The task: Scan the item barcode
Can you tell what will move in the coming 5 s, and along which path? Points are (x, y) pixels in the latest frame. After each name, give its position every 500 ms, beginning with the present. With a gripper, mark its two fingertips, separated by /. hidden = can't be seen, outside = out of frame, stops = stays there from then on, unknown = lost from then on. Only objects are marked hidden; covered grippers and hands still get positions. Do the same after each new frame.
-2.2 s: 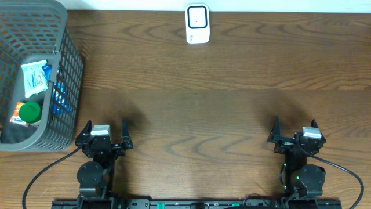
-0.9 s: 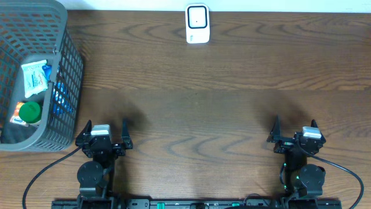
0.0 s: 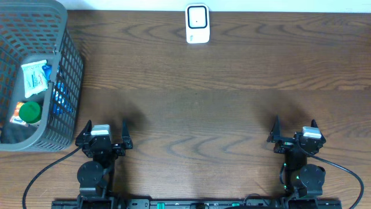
robot's left gripper: (91, 121)/(123, 119) (91, 121)/(123, 119) (91, 121)/(123, 119) (91, 121)/(123, 119) (91, 121)/(123, 119) (91, 121)/(123, 119) (93, 120)/(124, 119) (91, 107)/(125, 109) (89, 95)/(125, 95) outside/(23, 68) outside/(10, 86)

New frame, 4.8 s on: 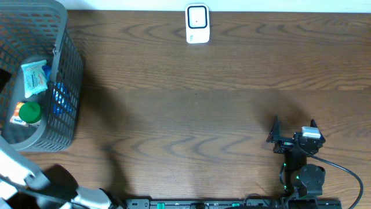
green-lidded jar: (31, 114) (31, 114) (31, 114) (31, 114) (29, 99) (42, 45) (140, 80) (173, 91) (176, 92) stops
robot's left gripper: outside/(4, 81) (1, 120)/(20, 93) (14, 126)/(33, 102) (28, 125)/(43, 108) (17, 118)/(31, 102) (54, 54)/(78, 42) (145, 83)/(163, 75) (168, 99)/(182, 87) (159, 79)/(183, 63) outside/(15, 44) (32, 96)/(55, 76)

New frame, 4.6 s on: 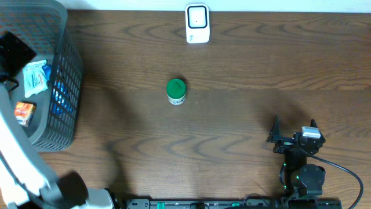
blue Oreo packet: (57, 91) (57, 91) (57, 91) (56, 88) (88, 35) (218, 67) (223, 95) (217, 99) stops
robot's left gripper: outside/(24, 55) (39, 99)/(60, 80) (53, 105)/(68, 92) (52, 94)/(53, 93) (88, 36)/(91, 35) (217, 86)/(219, 86) (213, 106)/(215, 106) (200, 91)/(223, 101) (93, 53)/(134, 53) outside outside

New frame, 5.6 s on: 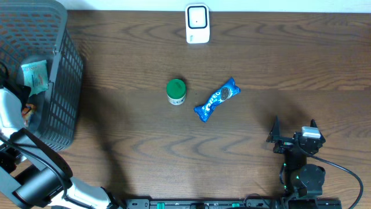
small orange packet: (22, 114) hidden hidden hidden hidden (132, 77) (150, 96) stops
robot's left gripper: (4, 125)/(16, 98) (17, 130)/(28, 105) (20, 124)/(28, 106) outside (47, 68)/(60, 54) (133, 82)/(148, 76) (135, 96)/(159, 88) (36, 54)/(70, 33) outside/(13, 61) (11, 83)/(37, 69) (24, 83)/(49, 70)

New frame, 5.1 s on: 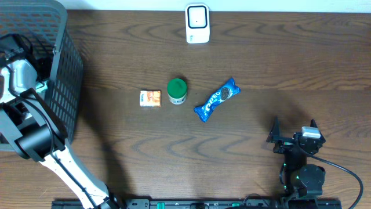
pale teal wipes pack: (35, 78) (27, 46) (20, 14) (135, 72) (163, 117) (171, 132) (173, 135) stops
robot's left gripper: (28, 82)/(50, 71) (29, 77)/(32, 75) (24, 32)/(29, 30) (139, 88)/(143, 88) (168, 116)/(171, 115) (161, 114)/(179, 110) (174, 123)/(175, 123) (174, 137)/(175, 137) (169, 137)/(170, 137) (166, 132)/(167, 132) (161, 138)/(162, 138)

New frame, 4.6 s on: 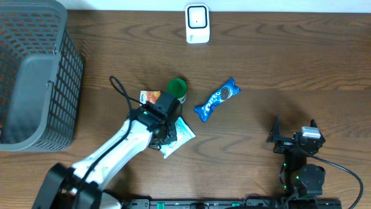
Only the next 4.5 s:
robot's left gripper: (164, 137)/(165, 136) (161, 134)/(162, 134) (114, 54)/(140, 50) (36, 26)/(88, 16) (17, 50)/(69, 46) (34, 59)/(84, 61) (37, 67)/(89, 73) (18, 90)/(74, 89) (21, 94)/(74, 91) (60, 105)/(105, 110)
robot's right gripper: (277, 116)/(310, 119) (277, 116)/(310, 120) (277, 116)/(310, 119) (277, 116)/(310, 119) (277, 114)/(310, 117) (272, 110)/(304, 112) (246, 92)/(276, 95) (228, 84)/(259, 87) (213, 62)/(245, 64) (209, 62)/(239, 68)

